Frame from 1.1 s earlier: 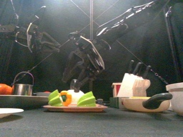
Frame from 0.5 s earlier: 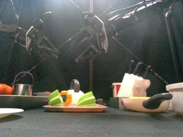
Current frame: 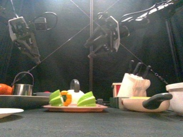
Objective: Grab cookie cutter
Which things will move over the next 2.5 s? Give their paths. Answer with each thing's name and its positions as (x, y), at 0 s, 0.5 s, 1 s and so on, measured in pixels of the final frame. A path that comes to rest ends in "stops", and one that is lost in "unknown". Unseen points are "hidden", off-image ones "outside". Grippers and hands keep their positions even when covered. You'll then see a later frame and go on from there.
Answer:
robot's left gripper: (33, 52) (27, 50) (21, 53) (23, 59) (23, 64) (21, 69)
robot's right gripper: (93, 47) (107, 40) (127, 24) (128, 24) (129, 25) (129, 26)

